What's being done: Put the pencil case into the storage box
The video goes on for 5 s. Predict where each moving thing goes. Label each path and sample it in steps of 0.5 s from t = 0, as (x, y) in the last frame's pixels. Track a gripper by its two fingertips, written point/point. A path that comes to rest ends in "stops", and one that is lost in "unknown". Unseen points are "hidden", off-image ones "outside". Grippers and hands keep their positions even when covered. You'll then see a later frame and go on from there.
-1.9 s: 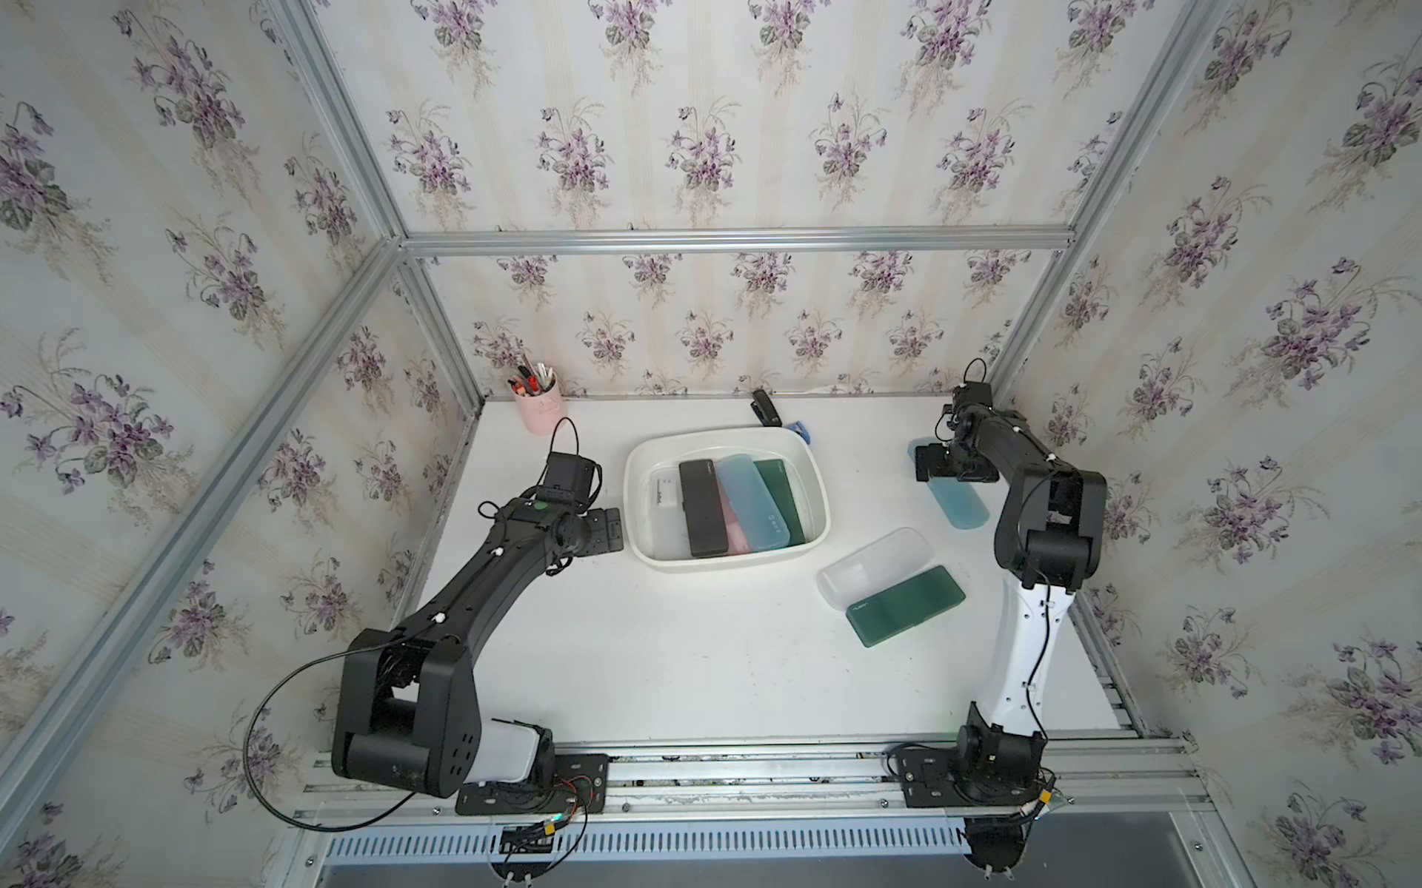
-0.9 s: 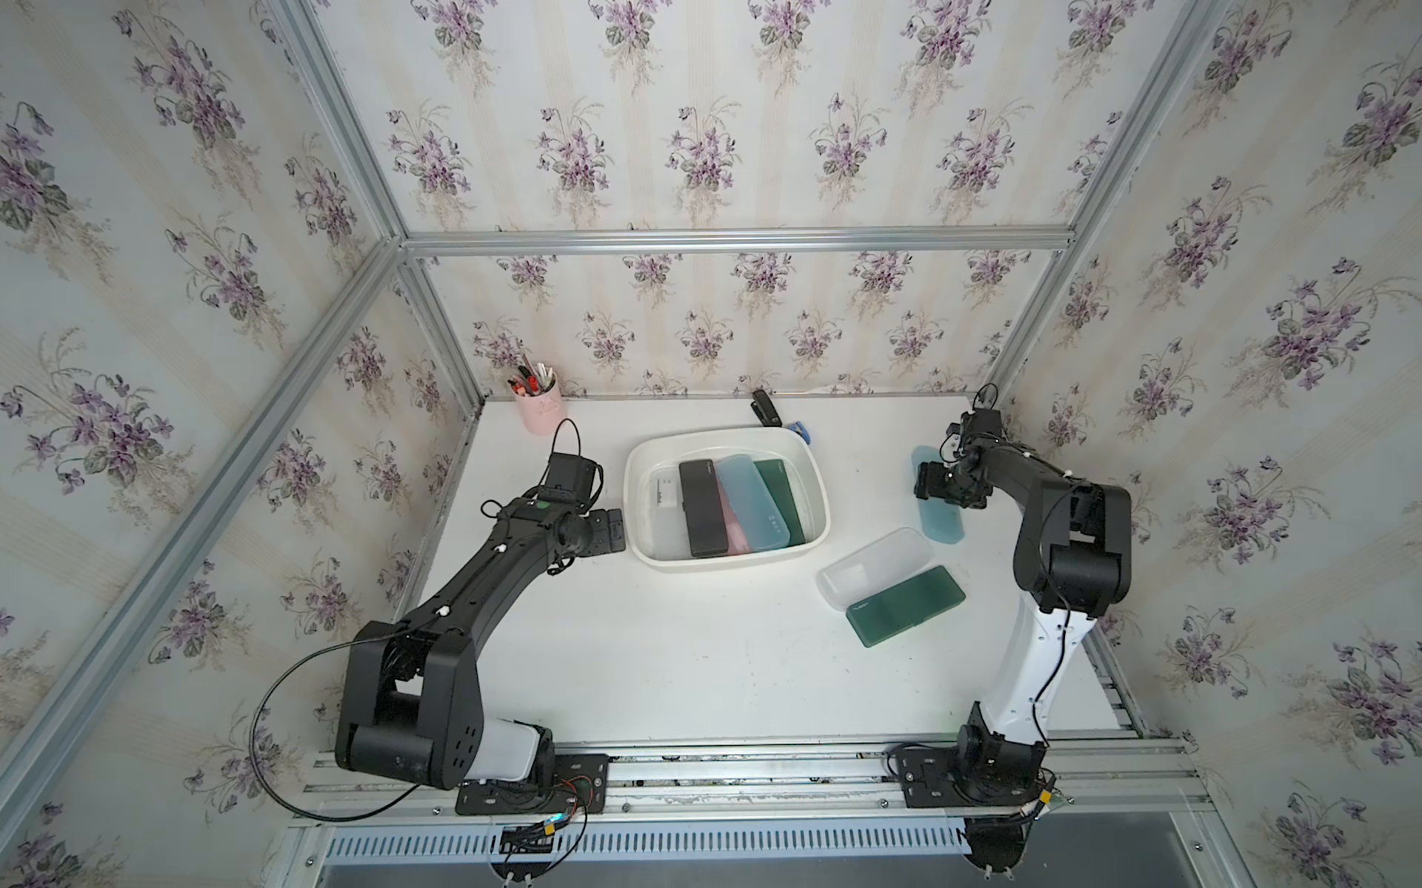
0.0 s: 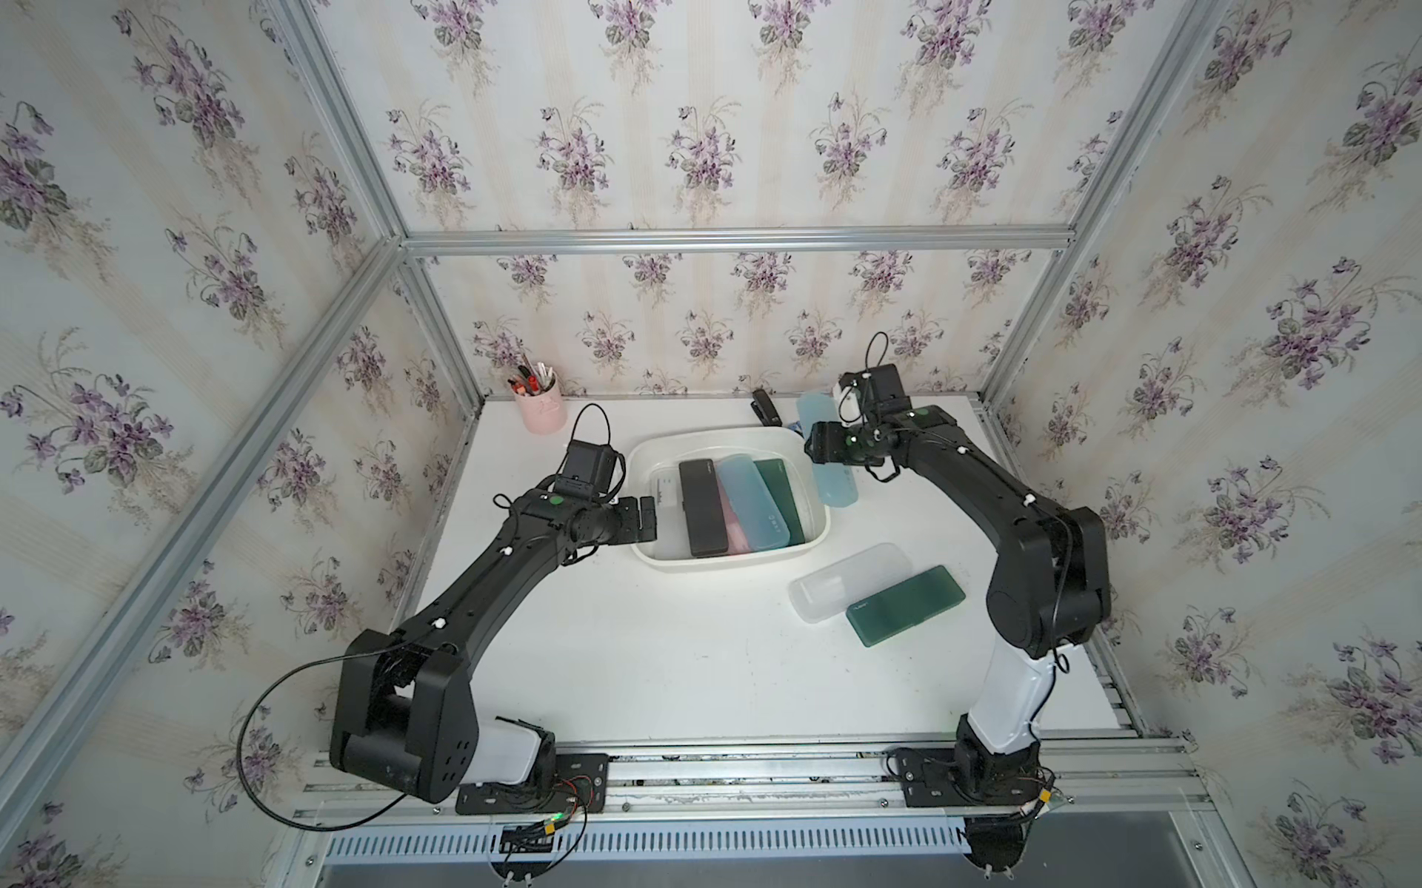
teal translucent pencil case: (827, 448) (787, 462) (785, 475) (774, 479) (787, 491) stops
light blue translucent pencil case: (751, 502) (751, 502) (749, 502) (743, 504) (748, 504) (751, 506) (751, 506) (751, 506) (751, 506) (726, 509) (719, 510)
robot's left gripper: (601, 527)/(655, 522) (596, 539)/(650, 533) (592, 544)/(646, 539) (588, 546)/(643, 541) (586, 545)/(641, 540) (585, 545)/(640, 540) (584, 540)/(639, 535) (576, 546)/(633, 541) stops
robot's right gripper: (807, 450)/(844, 452) (769, 469)/(806, 464) (768, 478)/(804, 466) (755, 486)/(791, 474) (761, 496)/(798, 486) (774, 500)/(821, 488) (767, 479)/(814, 469) (733, 504)/(766, 497) (732, 517)/(769, 509) (704, 514)/(739, 508) (699, 511)/(739, 503)

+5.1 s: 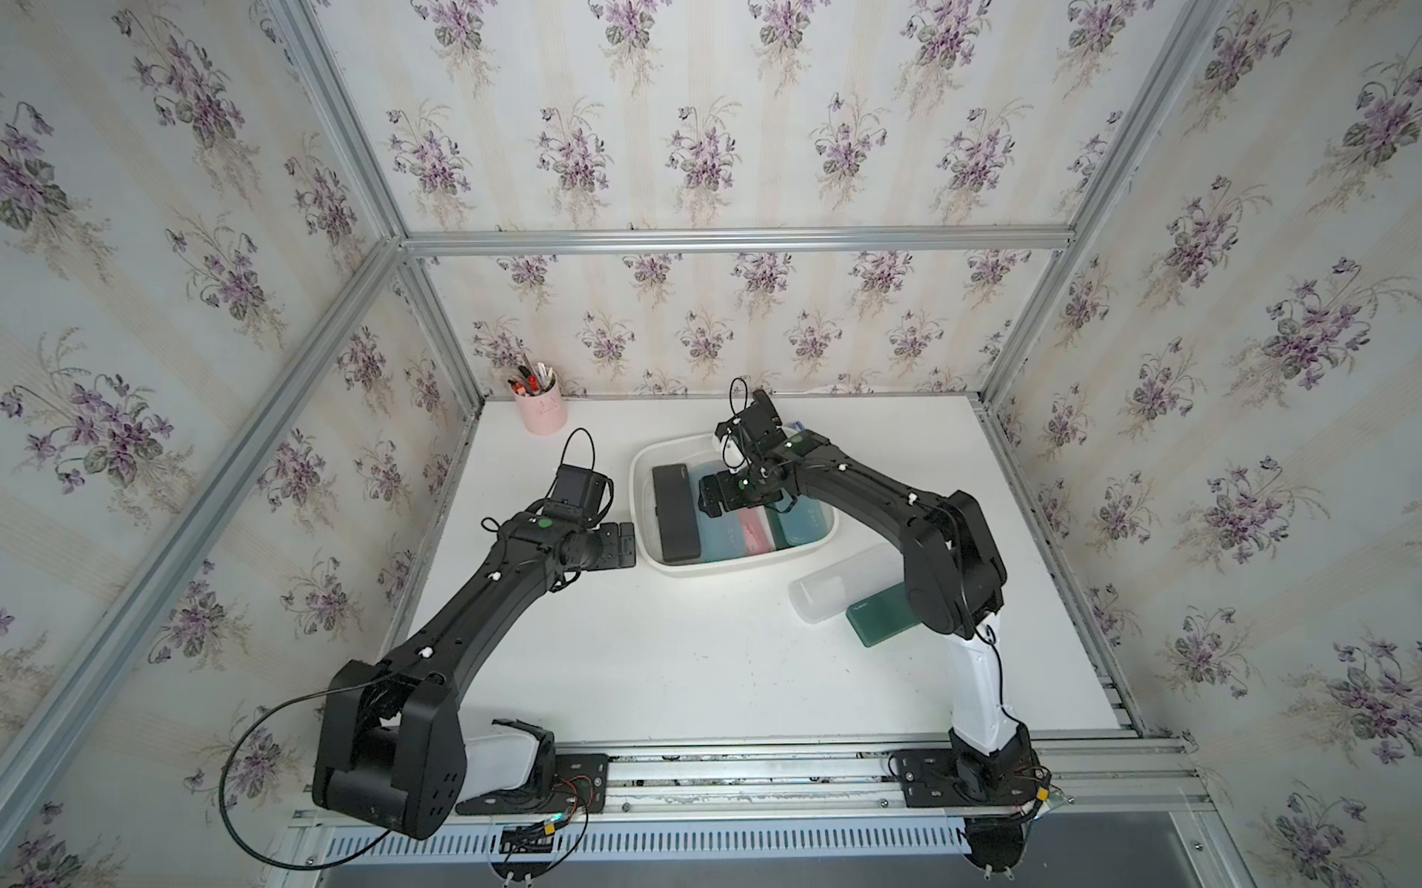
dark green pencil case: (904, 604) (904, 604) (904, 604) (903, 603) (901, 600) (898, 598) (896, 595) (900, 598) (904, 601) (873, 527) (795, 451)
robot's right gripper: (702, 505)/(745, 495) (817, 521)/(870, 535) (887, 549)/(931, 590) (893, 575)/(932, 618) (893, 567)/(926, 606) (887, 569)/(922, 602) (892, 574)/(923, 603) (896, 585)/(931, 614) (902, 570)/(937, 597) (869, 489)/(905, 508) (780, 420)/(815, 427)

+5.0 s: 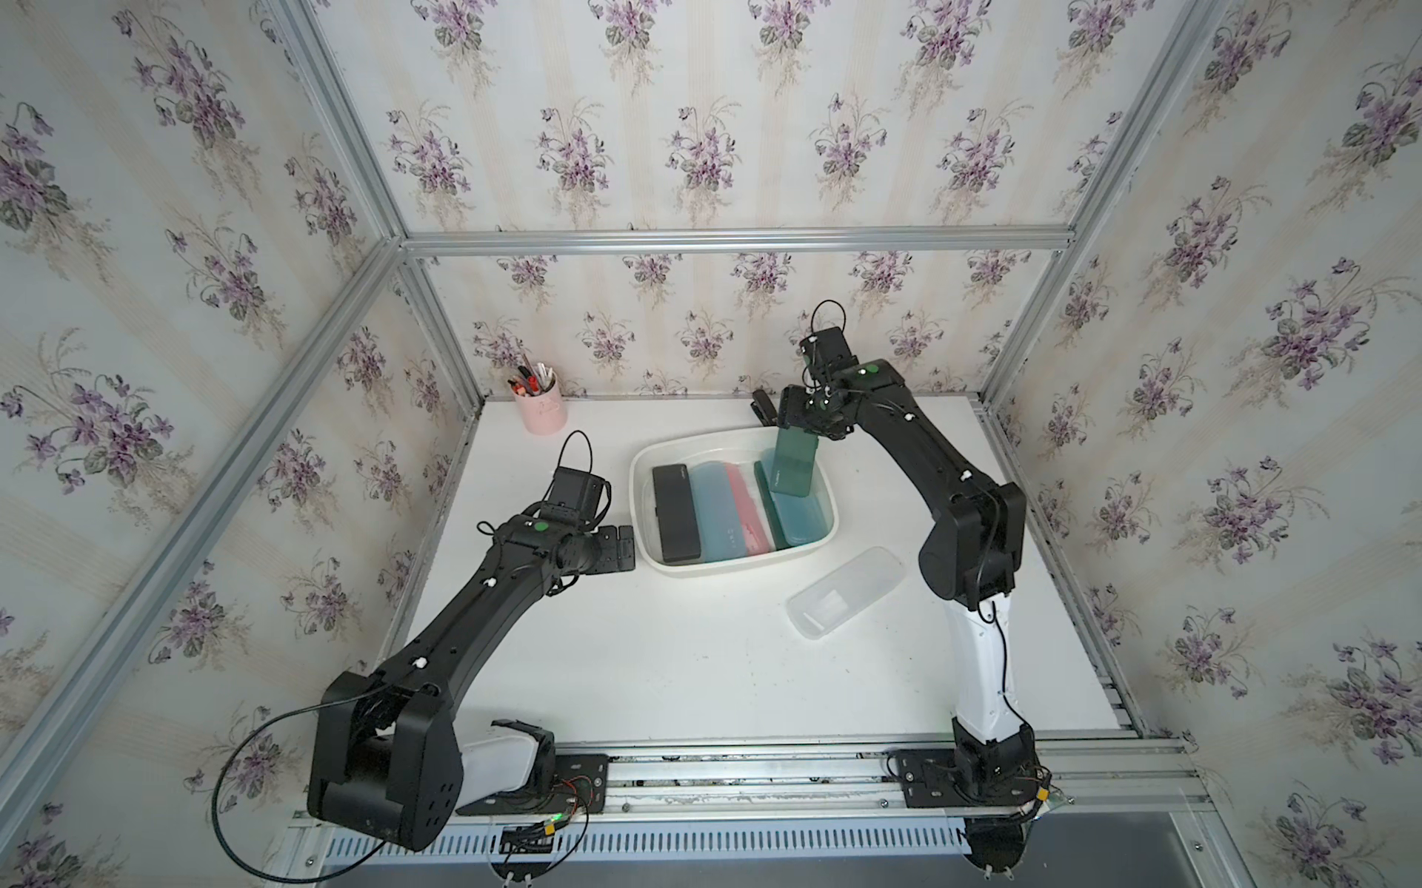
dark green pencil case: (795, 451) (767, 475) (757, 498) stops
robot's left gripper: (571, 557)/(628, 551) (569, 559)/(626, 553) (568, 561)/(626, 555) (568, 562)/(626, 556) (567, 553)/(625, 547) (585, 532)/(642, 528) (591, 543)/(647, 541) (588, 550)/(644, 547) stops
robot's right gripper: (779, 419)/(815, 427) (745, 450)/(780, 450) (734, 474)/(769, 469) (726, 482)/(773, 474) (741, 465)/(792, 460) (854, 534)/(905, 558) (843, 553)/(884, 590) (835, 556)/(878, 592) (861, 563)/(906, 597) (856, 565)/(900, 601) (845, 574)/(881, 606)

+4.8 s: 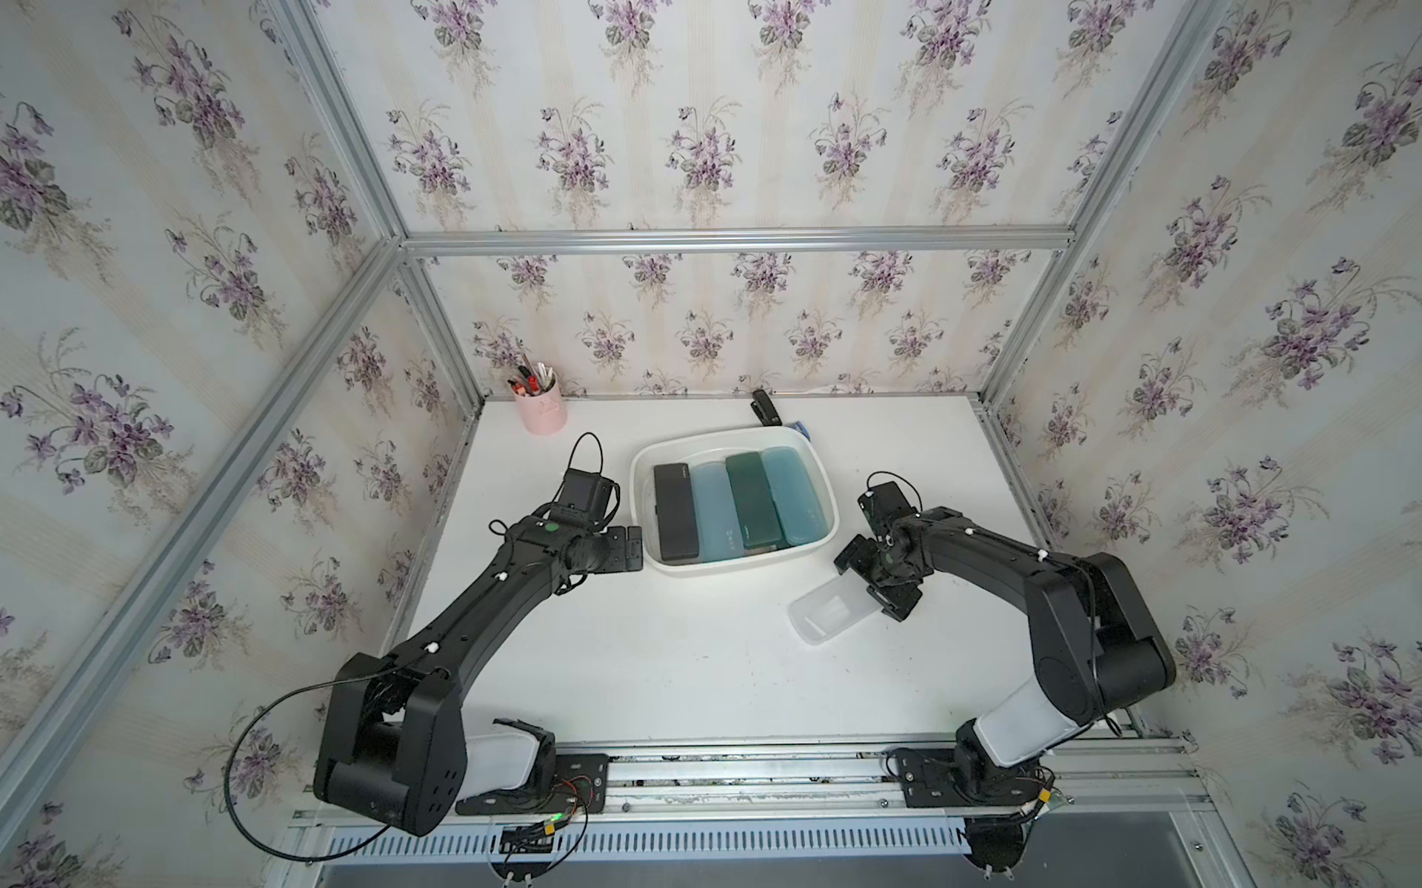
clear frosted pencil case: (849, 599) (862, 582) (874, 526) (877, 521) (883, 518) (886, 519) (885, 517) (859, 481) (799, 478) (773, 499) (769, 500)
robot's right gripper: (843, 573)/(883, 610) (860, 561)/(895, 588) (859, 499)/(909, 509) (859, 512)/(909, 522) (864, 506)/(910, 521) (870, 500)/(907, 513) (874, 498)/(913, 512) (853, 468)/(893, 478) (766, 453)/(805, 454) (746, 485)/(784, 478) (744, 490)/(782, 482)

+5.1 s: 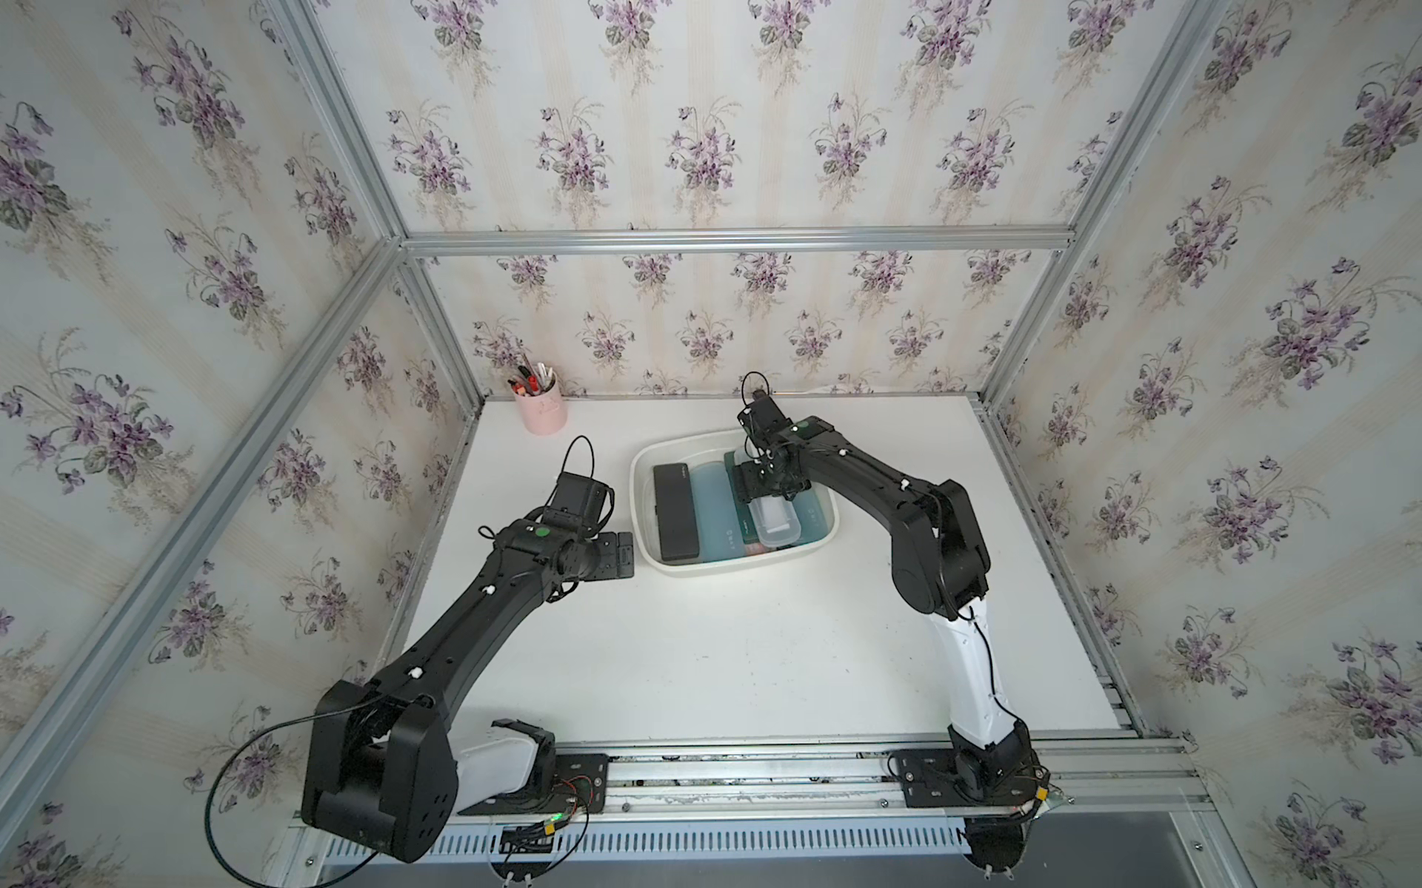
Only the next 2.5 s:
robot's left gripper: (567, 563)/(626, 558) (566, 555)/(624, 549) (590, 548)/(646, 542) (536, 548)/(596, 547) (519, 539)/(576, 537) (543, 515)/(596, 520)
robot's right gripper: (743, 493)/(784, 484) (743, 478)/(793, 472) (832, 495)/(886, 504) (915, 529)/(970, 545) (926, 506)/(982, 524) (914, 505)/(969, 517)

